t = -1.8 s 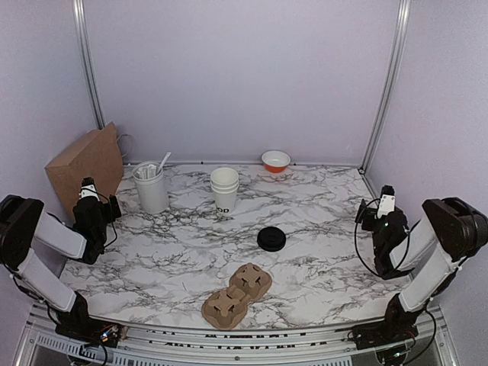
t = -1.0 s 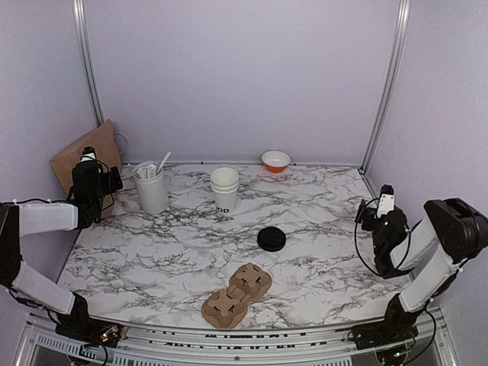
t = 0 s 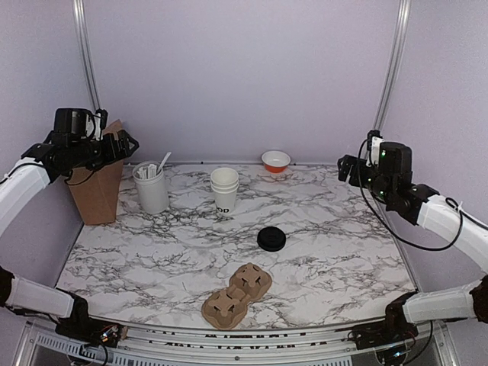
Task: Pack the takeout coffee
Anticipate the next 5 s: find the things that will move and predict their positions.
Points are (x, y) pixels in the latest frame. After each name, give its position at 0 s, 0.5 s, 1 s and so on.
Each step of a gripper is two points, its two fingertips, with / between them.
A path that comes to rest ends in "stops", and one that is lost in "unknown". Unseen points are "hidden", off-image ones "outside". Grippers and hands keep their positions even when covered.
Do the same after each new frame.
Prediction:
cardboard cup carrier: (237, 296) (237, 296) (237, 296) (237, 296) (238, 294) (251, 272) (276, 238) (272, 238) (272, 238) (269, 239) (264, 241)
robot's left gripper: (114, 156)/(138, 145) (80, 125)/(108, 111) (85, 136)/(113, 126) (86, 130)/(114, 118) (88, 132)/(116, 119) (94, 130)/(122, 118) (161, 164)/(191, 164) (206, 217)/(234, 225) (221, 227)/(250, 232) (214, 231)/(244, 233) (212, 230)/(241, 230)
robot's right gripper: (338, 162)/(365, 168) (317, 161)/(342, 166) (273, 204)/(296, 200) (253, 277)/(275, 259) (243, 288)/(264, 268) (254, 265)/(277, 251) (282, 234)/(305, 227) (278, 234)/(302, 225) (281, 227)/(304, 224) (275, 227)/(297, 222) (270, 245)/(294, 239)

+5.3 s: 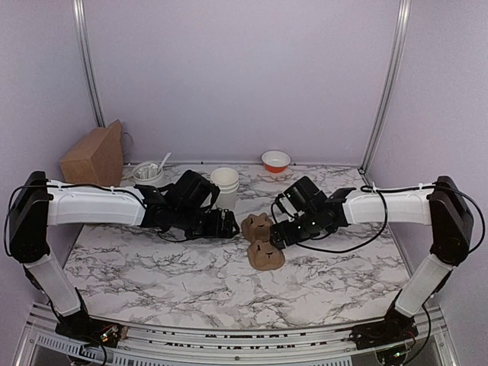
cardboard cup carrier: (262, 242) (262, 242) (262, 242) (259, 244) (251, 240) (248, 239) (245, 237) (244, 232) (260, 232) (250, 243) (246, 248)
robot's left gripper: (209, 232)/(237, 230) (206, 230)/(233, 225) (210, 227)/(235, 220) (211, 237)/(234, 226) (219, 239)/(234, 226) (223, 235)/(229, 227) (227, 226)/(227, 226) (226, 212)/(226, 212) (262, 206)/(262, 206) (255, 226)/(261, 229) (256, 220)/(276, 229)
robot's right gripper: (270, 242)/(295, 234) (257, 244)/(283, 237) (252, 258)/(278, 250) (255, 257)/(276, 251) (249, 249)/(268, 247) (246, 245)/(263, 246) (247, 247)/(264, 248) (257, 233)/(280, 232) (302, 189)/(327, 193) (311, 190)/(336, 194) (307, 201)/(332, 204)

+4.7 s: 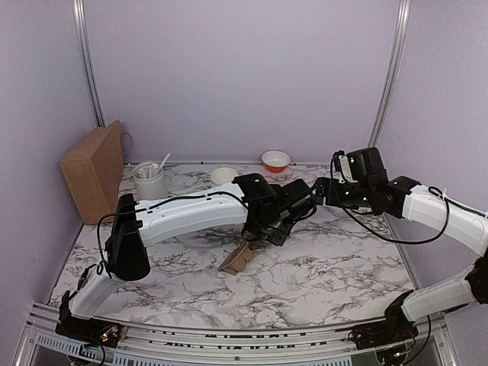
cardboard cup carrier: (246, 248) (246, 248) (246, 248) (251, 248) (264, 249) (264, 249) (269, 248) (298, 244) (326, 240) stops
robot's left gripper: (261, 228)/(274, 234) (230, 195)/(261, 201) (172, 159)/(207, 153) (139, 146)/(172, 136) (141, 142)/(174, 134) (132, 140)/(165, 130) (110, 142)/(142, 130) (92, 139)/(123, 124) (67, 133)/(95, 116) (82, 127)/(102, 123) (98, 133)/(110, 133)
robot's right gripper: (310, 192)/(335, 195) (288, 215)/(312, 216) (253, 233)/(277, 234) (266, 233)/(290, 237) (270, 229)/(294, 225) (254, 250)/(269, 236) (259, 255)/(273, 242) (307, 245)/(326, 241) (312, 222)/(334, 222) (304, 203)/(326, 203) (301, 203)/(323, 202)

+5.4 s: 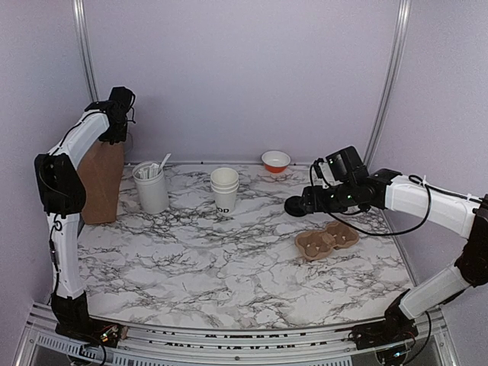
brown paper bag: (94, 172) (94, 169) (92, 161) (110, 134) (155, 144) (212, 168) (256, 186) (263, 187) (282, 187) (305, 195) (252, 209)
cardboard cup carrier: (326, 240) (326, 240) (326, 240) (326, 240) (326, 240) (326, 240) (326, 240) (326, 240) (326, 240) hidden (346, 229)
robot's left gripper: (103, 138)/(109, 139) (100, 134)/(100, 134) (87, 110)/(87, 110) (101, 86)/(101, 86) (135, 64)/(135, 64) (224, 128)/(224, 128) (237, 134)/(237, 134) (236, 131)/(236, 131) (231, 131)/(238, 133) (162, 173)/(184, 171) (143, 186)/(157, 170)
robot's right gripper: (299, 204)/(321, 203) (296, 206)/(318, 205) (290, 199)/(311, 198) (283, 192)/(305, 191) (282, 177)/(304, 175) (330, 134)/(353, 136) (350, 153)/(364, 158) (346, 161)/(347, 162) (345, 142)/(345, 142) (289, 116)/(289, 116) (222, 129)/(222, 129)

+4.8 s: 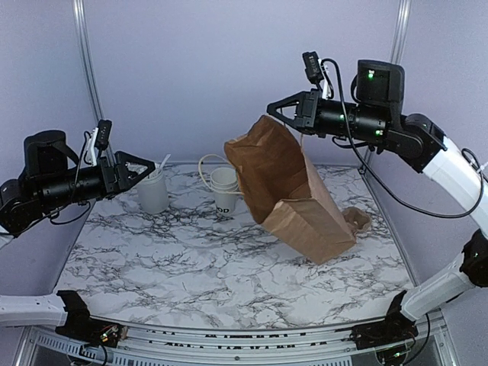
brown paper bag: (288, 192) (211, 229) (222, 230) (231, 230) (233, 230) (240, 225) (226, 218) (212, 221) (208, 230) (202, 232) (200, 229)
robot's left gripper: (139, 176)/(155, 167) (143, 184)/(153, 173) (158, 192)/(167, 186) (157, 179)/(165, 175) (165, 178)/(171, 175) (178, 172)/(179, 172) (178, 153)/(178, 153) (184, 155)/(184, 155) (182, 152)/(182, 152) (183, 149)/(184, 149) (183, 148)/(183, 148)
robot's right gripper: (267, 109)/(267, 109) (219, 149)/(219, 149) (232, 154)/(234, 155) (233, 151)/(244, 152) (228, 154)/(244, 154) (230, 148)/(254, 146) (257, 143)/(288, 142) (257, 151)/(286, 150) (320, 166)/(348, 172) (335, 213)/(360, 217) (330, 219)/(354, 223)

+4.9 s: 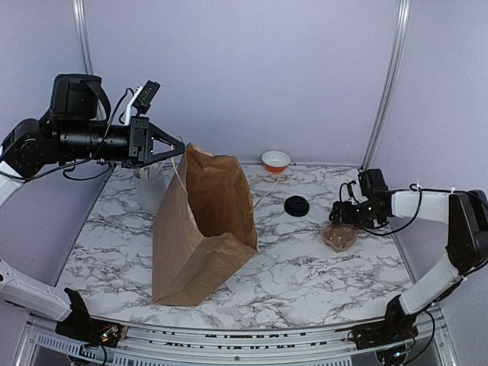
brown paper bag: (201, 229) (200, 229) (202, 228) (207, 226) (207, 226) (207, 226) (205, 224) (205, 223) (208, 225) (218, 231) (233, 238)
cardboard cup carrier: (346, 229) (338, 238) (332, 246) (331, 246) (328, 247) (325, 248) (323, 247) (323, 239) (326, 202) (314, 164) (282, 151)
robot's left gripper: (183, 148)/(183, 148) (183, 148)/(183, 148) (183, 145)/(183, 145) (183, 145)/(183, 145) (183, 144)/(183, 144) (184, 142)/(184, 142) (184, 142)/(185, 142) (187, 143)/(187, 143) (194, 149)/(194, 149) (217, 150)/(217, 150) (229, 148)/(229, 148)
robot's right gripper: (330, 217)/(354, 221) (329, 231)/(353, 237) (316, 235)/(341, 242) (322, 248)/(343, 246) (317, 251)/(333, 250) (315, 246)/(332, 243) (316, 252)/(330, 249) (317, 244)/(328, 243) (323, 211)/(334, 211) (330, 141)/(341, 142) (313, 102)/(323, 100)

